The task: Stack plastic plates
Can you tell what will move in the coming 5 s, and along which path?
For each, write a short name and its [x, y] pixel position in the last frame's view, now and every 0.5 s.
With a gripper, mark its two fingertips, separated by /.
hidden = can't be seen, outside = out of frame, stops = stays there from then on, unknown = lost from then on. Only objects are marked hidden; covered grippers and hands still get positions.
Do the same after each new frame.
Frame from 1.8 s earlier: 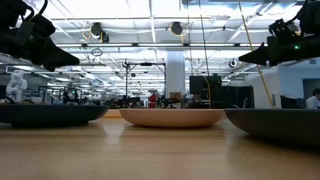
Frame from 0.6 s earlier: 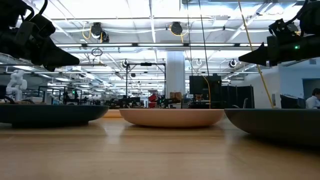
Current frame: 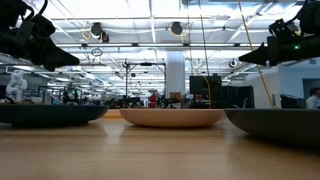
robot's left gripper: [79, 62]/[78, 61] [79, 62]/[78, 61] [79, 62]/[78, 61] [79, 62]/[78, 61] [79, 61]/[78, 61] [79, 12]/[78, 9] outside outside outside outside outside
robot's right gripper: [240, 61]/[240, 62] [240, 61]/[240, 62] [240, 61]/[240, 62] [240, 61]/[240, 61] [239, 59]/[239, 60] [237, 34]/[236, 36] [214, 21]/[214, 23] [176, 8]/[176, 12] [128, 27]/[129, 30] [108, 63]/[109, 65] [99, 82]/[101, 83]

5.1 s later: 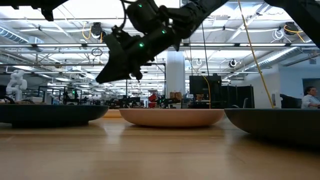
dark teal plate: [47, 116] [47, 116] [47, 116] [47, 116] [47, 116] [46, 116] [46, 116] [47, 116] [49, 116] [49, 111] [95, 84]
robot's right gripper: [96, 80]/[98, 81] [101, 86]/[104, 87] [99, 86]/[109, 90] [100, 95]/[112, 98] [100, 105]/[112, 107] [96, 102]/[108, 105] [94, 104]/[107, 107] [93, 113]/[106, 116] [93, 115]/[100, 116] [93, 106]/[93, 106] [125, 74]/[126, 74]

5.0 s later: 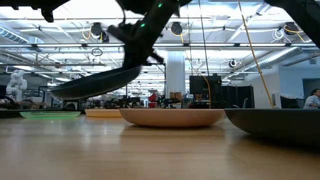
dark teal plate: [95, 84] [153, 82] [176, 94] [182, 104] [182, 107] stops
robot's right gripper: [125, 74]/[126, 74] [168, 71]/[168, 71] [197, 94]/[197, 94] [201, 100]/[202, 100] [201, 101]/[205, 102] [182, 82]/[186, 85] [187, 71]/[192, 75] [197, 91]/[205, 96] [204, 94]/[212, 96] [203, 114]/[210, 114] [200, 117]/[205, 117]

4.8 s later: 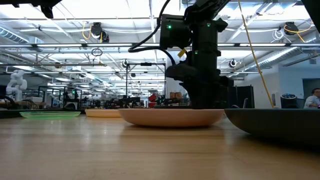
salmon pink plate: [171, 118] [160, 110] [148, 103] [142, 97] [159, 94] [176, 92] [180, 96] [182, 105] stops
robot's right gripper: [199, 117]/[206, 117] [201, 117]/[202, 117] [191, 109]/[191, 109] [170, 87]/[170, 87] [180, 76]/[180, 76] [198, 90]/[198, 91] [200, 96]/[200, 97] [201, 97]/[204, 98] [193, 94]/[196, 95] [206, 87]/[207, 89] [234, 83]/[228, 85]

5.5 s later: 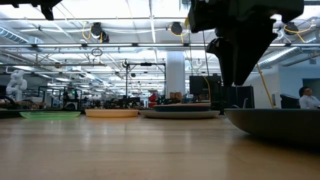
dark gray plate: [310, 127] [309, 124] [301, 127] [257, 126] [181, 107] [158, 92] [174, 96] [182, 101] [182, 105] stops
robot's right gripper: [239, 86]/[229, 88] [252, 118]/[240, 116] [250, 121]/[242, 119] [237, 117]/[237, 117] [171, 92]/[171, 92] [175, 91]/[176, 91] [193, 95]/[193, 95] [198, 96]/[200, 97] [194, 94]/[198, 94] [180, 66]/[183, 67] [184, 50]/[185, 53]

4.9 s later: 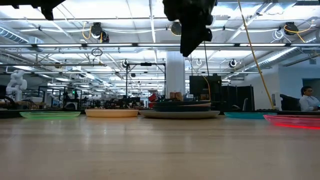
robot's left gripper: outside outside [79, 0]/outside [111, 17]/[111, 14] [118, 48]/[119, 45] [29, 82]/[25, 80] outside outside outside outside outside
robot's right gripper: [183, 53]/[185, 56] [162, 43]/[161, 44] [187, 31]/[184, 33] [207, 1]/[203, 4] [218, 0]/[214, 3] stops

